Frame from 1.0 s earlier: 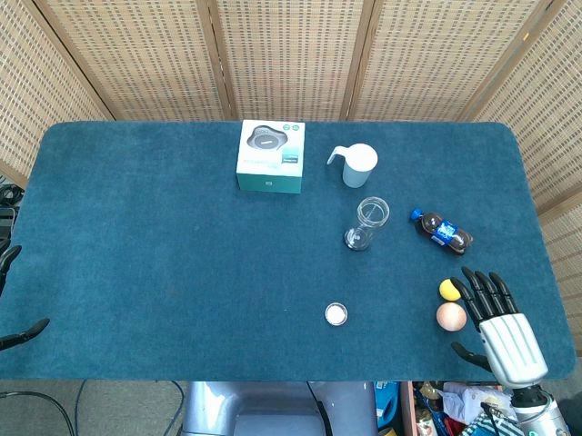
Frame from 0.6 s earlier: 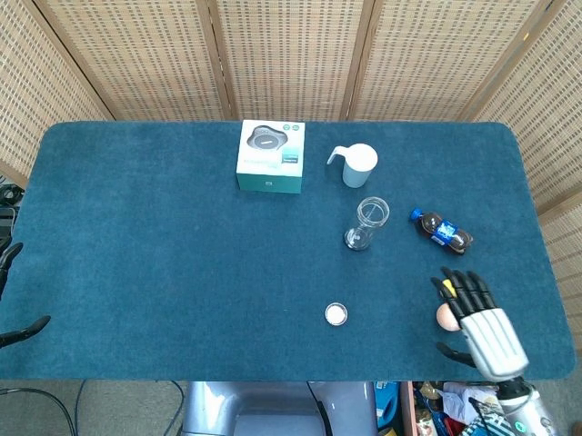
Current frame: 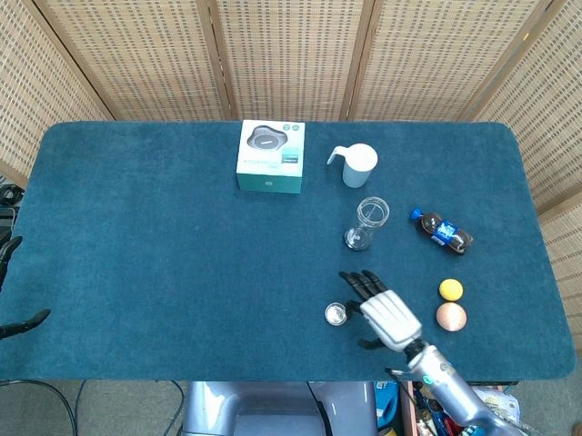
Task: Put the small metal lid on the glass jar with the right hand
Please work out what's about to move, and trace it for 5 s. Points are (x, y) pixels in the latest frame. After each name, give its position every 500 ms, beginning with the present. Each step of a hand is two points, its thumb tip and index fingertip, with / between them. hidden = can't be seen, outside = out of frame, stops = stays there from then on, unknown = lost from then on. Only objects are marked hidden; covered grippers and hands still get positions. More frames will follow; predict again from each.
small round metal lid: (336, 314) (336, 314) (336, 314) (335, 314) (334, 308) (339, 273) (377, 204) (375, 210) stops
right robot hand: (358, 342)/(348, 316) (339, 322)/(329, 303) (336, 322)/(328, 304) (336, 320)/(331, 306) (335, 313)/(331, 300) (342, 277)/(339, 267) (381, 211)/(377, 199) (376, 215)/(375, 203) (377, 215)/(376, 203) (374, 219)/(371, 163) (380, 223)/(378, 152)

